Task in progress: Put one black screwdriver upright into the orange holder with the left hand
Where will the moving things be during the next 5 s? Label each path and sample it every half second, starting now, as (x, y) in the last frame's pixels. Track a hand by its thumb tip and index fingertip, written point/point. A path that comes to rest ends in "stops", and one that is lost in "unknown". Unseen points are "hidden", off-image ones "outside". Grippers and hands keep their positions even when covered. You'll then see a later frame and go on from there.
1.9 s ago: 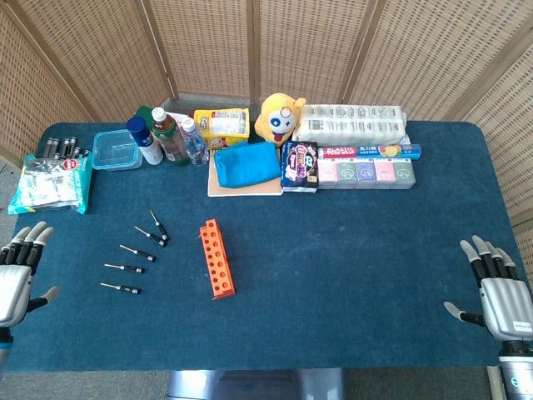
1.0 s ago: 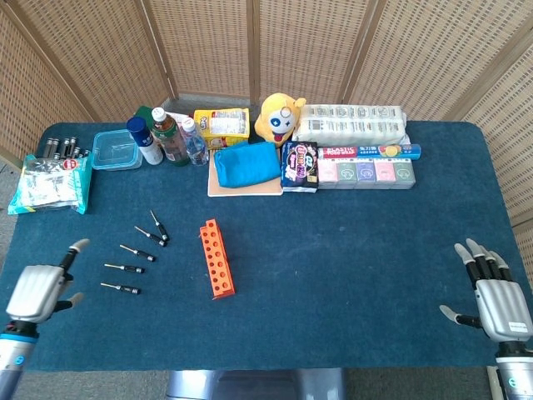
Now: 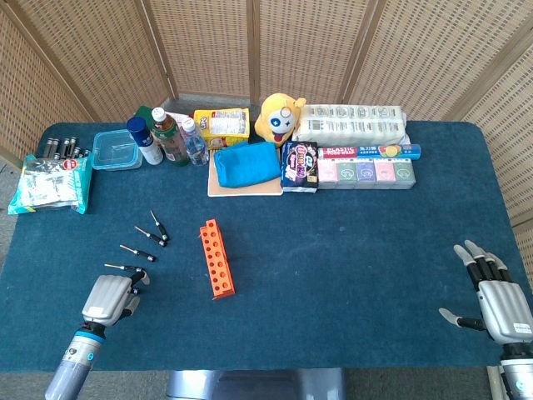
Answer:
black screwdriver: (122, 288) (122, 288) (122, 288) (122, 288) (122, 288) (122, 288) (122, 288) (122, 288) (122, 288) (123, 285) (129, 279)
left robot hand: (137, 298)/(147, 283) (132, 298)/(141, 284) (129, 296)/(137, 284) (130, 295)/(137, 286) (131, 294)/(137, 287) (132, 293)/(137, 287) (132, 293)/(139, 288) (133, 294)/(140, 288) (133, 294)/(140, 289) (132, 293)/(139, 288) (131, 290)/(137, 286)

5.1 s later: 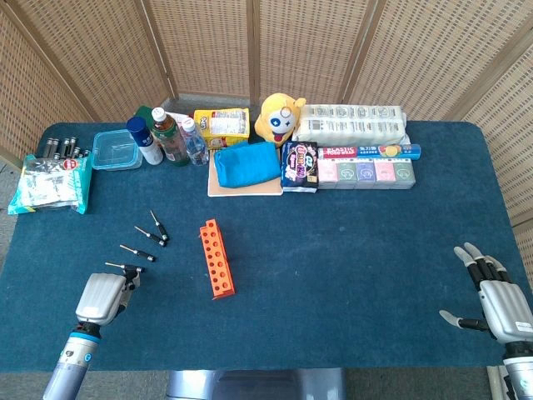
black screwdriver: (130, 279) (135, 281) (144, 278) (156, 271) (171, 274) (180, 282) (192, 283) (203, 282) (208, 282) stops
left robot hand: (131, 289)/(137, 285) (129, 286)/(134, 285) (133, 284)/(139, 283) (142, 276)/(149, 276) (159, 277)/(166, 277) (172, 283)/(179, 284) (189, 284)/(195, 287) (200, 283)/(206, 284) (205, 283)/(211, 284) stops
right robot hand: (441, 312)/(456, 248) (440, 313)/(454, 249) (439, 313)/(453, 250) (435, 314)/(448, 252) (433, 315)/(445, 254) (432, 316)/(443, 254) (432, 317)/(443, 254) (434, 316)/(444, 253) stops

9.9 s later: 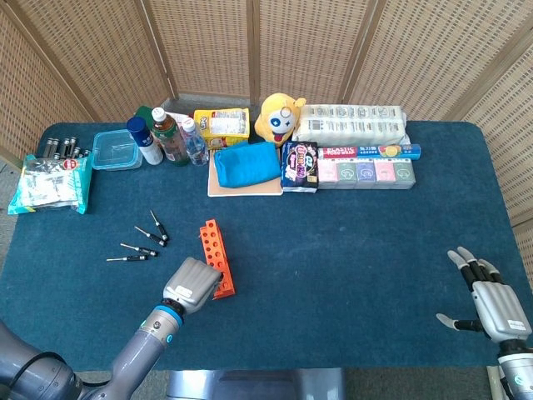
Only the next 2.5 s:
left robot hand: (210, 288)/(215, 289) (210, 290)/(218, 286) (204, 291)/(213, 282) (156, 281)/(169, 237) (92, 287)/(99, 223) (40, 304)/(33, 240)

